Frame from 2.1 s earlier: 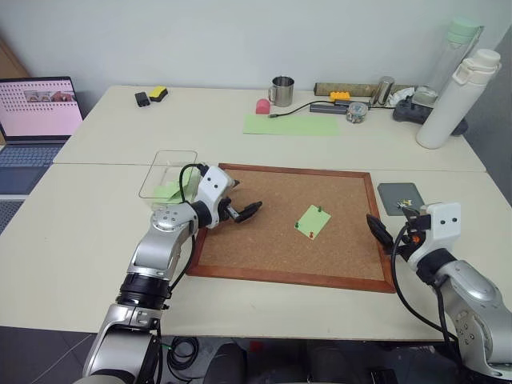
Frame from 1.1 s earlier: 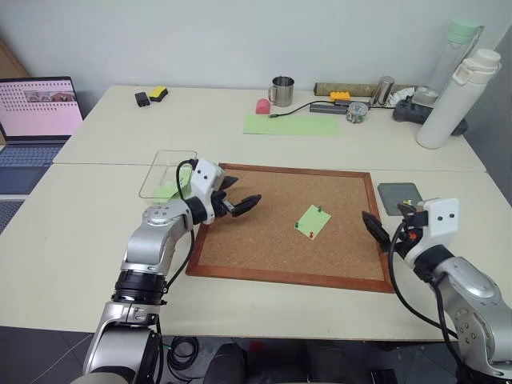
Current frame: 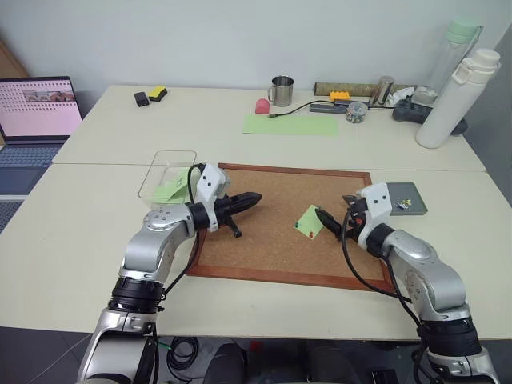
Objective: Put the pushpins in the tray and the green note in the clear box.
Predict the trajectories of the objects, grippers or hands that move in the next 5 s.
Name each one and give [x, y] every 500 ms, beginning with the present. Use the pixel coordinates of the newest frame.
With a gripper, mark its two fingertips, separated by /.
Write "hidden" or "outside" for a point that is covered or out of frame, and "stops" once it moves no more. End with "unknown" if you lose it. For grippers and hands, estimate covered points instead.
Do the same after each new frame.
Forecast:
green pushpin: [319, 209] [319, 209] [319, 209] [319, 209] hidden hidden hidden hidden hidden [406, 198] [406, 198]
left gripper: [260, 194]/[262, 197] [264, 211]/[266, 213] [264, 217]/[266, 219] [264, 217]/[266, 219] [265, 217]/[266, 219] [266, 217]/[267, 219] [264, 217]/[266, 219] stops
right gripper: [315, 209]/[342, 196] [305, 208]/[330, 195] [302, 208]/[322, 198] [305, 203]/[316, 197] [308, 191]/[313, 188] [358, 179]/[361, 177] [397, 186]/[400, 184] [391, 182]/[399, 180] [352, 202]/[363, 197] [299, 235]/[308, 226] [297, 235]/[305, 228]

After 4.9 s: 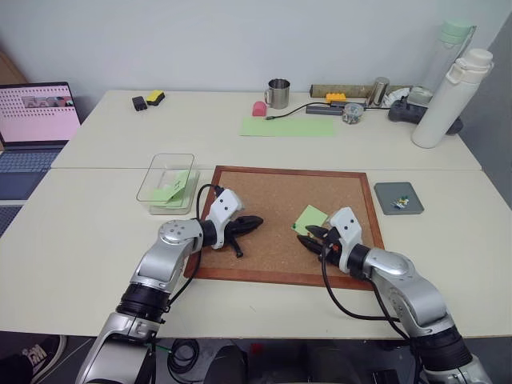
red pushpin: [310, 234] hidden hidden hidden hidden hidden hidden hidden [393, 192] stops
right gripper: [297, 236]/[306, 227] [300, 232]/[303, 229] [297, 216]/[300, 213] [331, 203]/[335, 200] [369, 191]/[373, 189] [392, 185]/[398, 183] [383, 183]/[397, 180] [340, 194]/[353, 187] [294, 223]/[304, 213] [289, 228]/[298, 218] [284, 226]/[292, 216]

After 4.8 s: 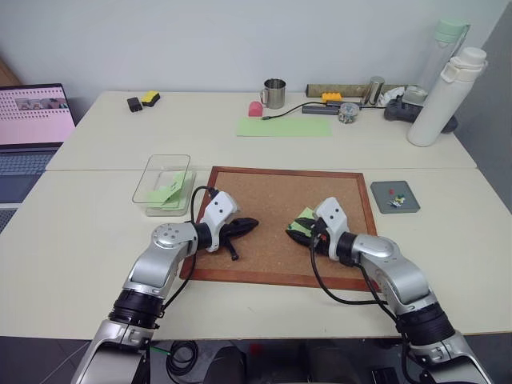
green note: [306, 225] [306, 220] [305, 215] [312, 196] [317, 208] [300, 212] [296, 204] [292, 201] [286, 200] [291, 200] [313, 197]
green pushpin: [290, 226] hidden hidden hidden hidden [297, 192] [301, 185] [294, 177] [289, 175] [290, 176] hidden
left gripper: [257, 220]/[258, 222] [257, 220]/[258, 222] [257, 220]/[258, 222] [262, 201]/[267, 205] [276, 188]/[285, 192] [270, 176]/[280, 178] [267, 182]/[277, 185] [280, 196]/[290, 199] [290, 196]/[297, 198] [299, 194]/[302, 195] [319, 198]/[322, 200]
right gripper: [286, 230]/[294, 219] [282, 220]/[287, 212] [278, 209]/[281, 205] [284, 198]/[286, 193] [285, 218]/[286, 213] [288, 208]/[289, 204] [295, 186]/[297, 181] [288, 178]/[290, 173] [282, 177]/[284, 171] [296, 178]/[298, 173] [362, 179]/[365, 175]

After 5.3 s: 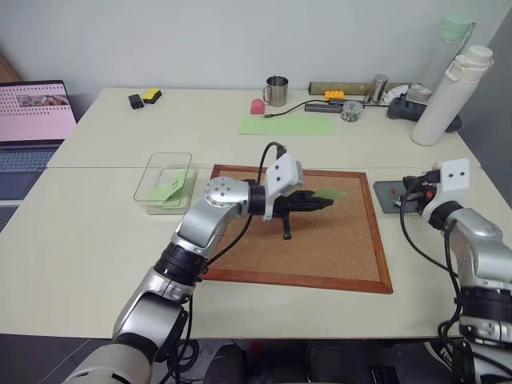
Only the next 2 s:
green note: [326, 195] [326, 203] [322, 203] [296, 191] [184, 154]
left gripper: [331, 200]/[334, 202] [331, 207]/[333, 209] [326, 207]/[329, 210] [301, 195]/[302, 197] [188, 155]/[190, 157]
right gripper: [402, 179]/[406, 177] [399, 180]/[402, 178] [393, 184]/[399, 182] [383, 184]/[394, 181] [328, 183]/[335, 172]

